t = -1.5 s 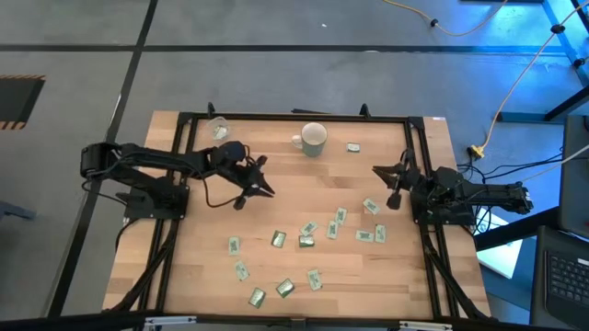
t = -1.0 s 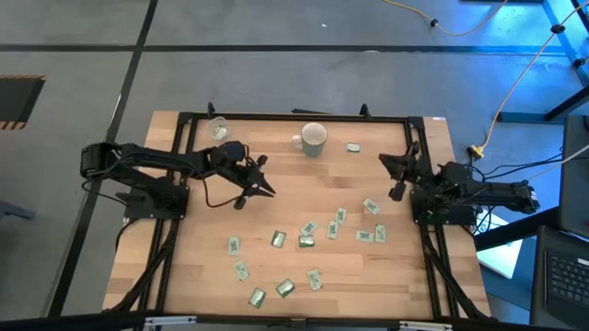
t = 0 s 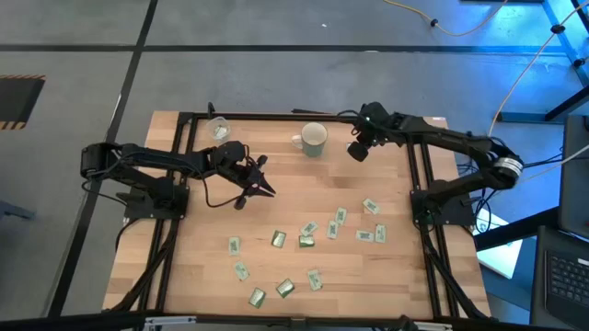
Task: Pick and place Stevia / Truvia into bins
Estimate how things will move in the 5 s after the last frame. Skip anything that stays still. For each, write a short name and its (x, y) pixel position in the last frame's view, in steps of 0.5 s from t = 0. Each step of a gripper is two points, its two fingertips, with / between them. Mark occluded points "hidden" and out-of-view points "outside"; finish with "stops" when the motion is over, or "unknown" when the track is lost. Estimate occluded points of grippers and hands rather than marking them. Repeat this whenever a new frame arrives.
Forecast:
green and white sweetener packet: (353, 147) hidden hidden hidden hidden hidden hidden hidden hidden hidden (292, 189)
robot's left gripper: (276, 193)/(274, 196) (276, 194)/(274, 196) (276, 194)/(274, 196) (275, 194)/(274, 196) (275, 194)/(274, 196) (276, 194)/(274, 196) (277, 192)/(276, 194) (280, 190)/(279, 192) (290, 183)/(289, 189) (292, 190)/(290, 198) (292, 189)/(290, 196)
robot's right gripper: (357, 140)/(358, 139) (354, 143)/(358, 138) (349, 155)/(351, 148) (346, 154)/(349, 148) (350, 152)/(352, 149) (353, 154)/(353, 154) (322, 181)/(322, 181) (301, 194)/(300, 194) (298, 197)/(297, 197) (297, 197)/(297, 197) (294, 192)/(294, 191)

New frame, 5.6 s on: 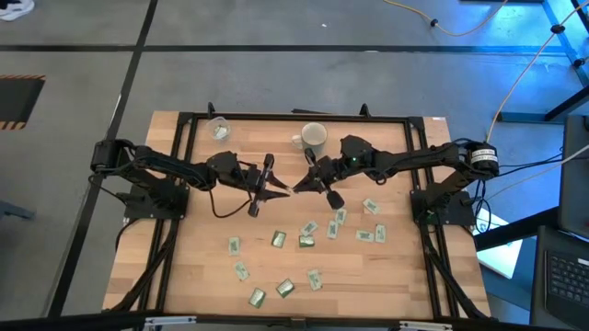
green and white sweetener packet: (291, 190) (291, 191) (292, 187) (291, 176) hidden hidden hidden hidden hidden hidden (221, 131)
robot's left gripper: (292, 190)/(290, 195) (291, 192)/(291, 193) (292, 188)/(292, 188) (292, 178)/(292, 178) (258, 148)/(258, 148) (223, 125)/(223, 125) (215, 129)/(215, 129) (218, 130)/(219, 130) (218, 126)/(220, 128) (255, 159)/(255, 162) (263, 209)/(261, 213)
robot's right gripper: (294, 191)/(294, 190) (294, 192)/(293, 190) (300, 196)/(297, 190) (315, 188)/(313, 182) (322, 181)/(321, 175) stops

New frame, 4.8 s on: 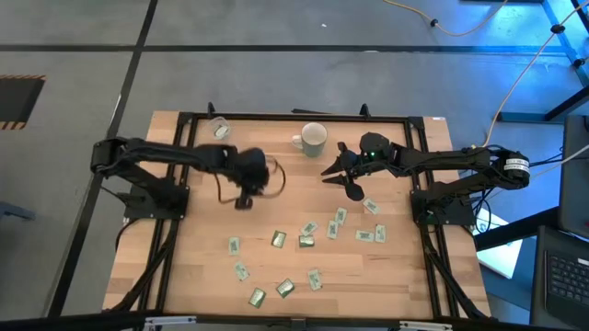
green and white sweetener packet: (234, 246) (234, 246) (234, 246) (234, 246) (234, 244) (235, 242) hidden hidden hidden (225, 127) (226, 128)
robot's left gripper: (263, 191)/(263, 195) (252, 222)/(249, 229) (240, 233)/(237, 239) (237, 235)/(235, 240) (237, 237)/(236, 239) (237, 236)/(237, 236) (243, 174)/(243, 174) (213, 132)/(213, 132) (208, 123)/(208, 123) (210, 128)/(210, 128) (214, 125)/(215, 125)

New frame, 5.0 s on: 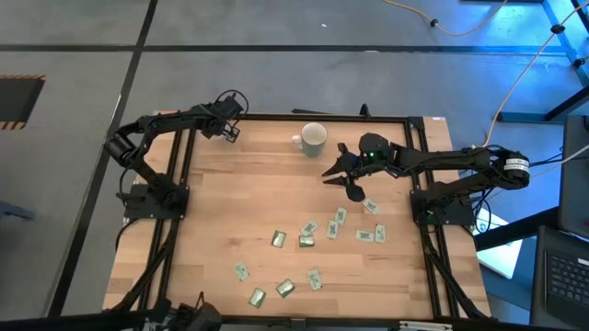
green and white sweetener packet: (278, 239) (278, 239) (278, 239) (278, 239) (278, 239) (278, 237) (278, 231) (275, 220) (255, 178) (238, 142) hidden
robot's left gripper: (214, 125)/(215, 125) (219, 122)/(222, 124) (267, 174)/(267, 178) (280, 220)/(278, 225) (280, 228)/(277, 235) (279, 231)/(277, 236) (277, 232)/(276, 234) (277, 223)/(276, 224) (253, 177)/(253, 177) (221, 135)/(221, 135) (216, 127)/(217, 128)

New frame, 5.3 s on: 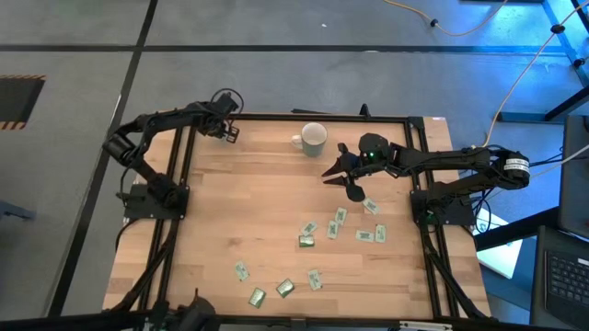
robot's left gripper: (215, 131)/(216, 131) (217, 122)/(222, 124) (248, 133)/(250, 137) (261, 196)/(259, 200) (255, 232)/(253, 238) (248, 244)/(245, 249) (248, 243)/(246, 249) (249, 241)/(247, 247) (250, 252)/(247, 259) (243, 263)/(240, 268) (242, 265)/(241, 267)

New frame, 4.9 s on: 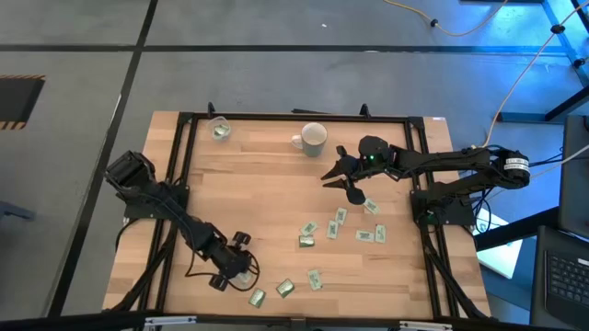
green and white sweetener packet: (243, 275) (246, 257) (240, 172) hidden hidden hidden hidden hidden (221, 131) stops
robot's left gripper: (242, 264)/(241, 267) (245, 251)/(245, 251) (241, 170)/(241, 170) (217, 128)/(217, 128) (217, 125)/(217, 125) (214, 131)/(215, 132) (214, 125)/(218, 126) (250, 130)/(252, 133) (264, 163)/(265, 167) (266, 194)/(265, 198) (265, 195)/(264, 200)
robot's right gripper: (323, 186)/(321, 180) (323, 186)/(321, 180) (323, 186)/(321, 180) (323, 186)/(321, 180) (323, 186)/(321, 180) (323, 186)/(321, 180) (323, 186)/(321, 180) (323, 186)/(321, 180) (323, 186)/(321, 180) (320, 182)/(319, 176) (315, 207)/(313, 201)

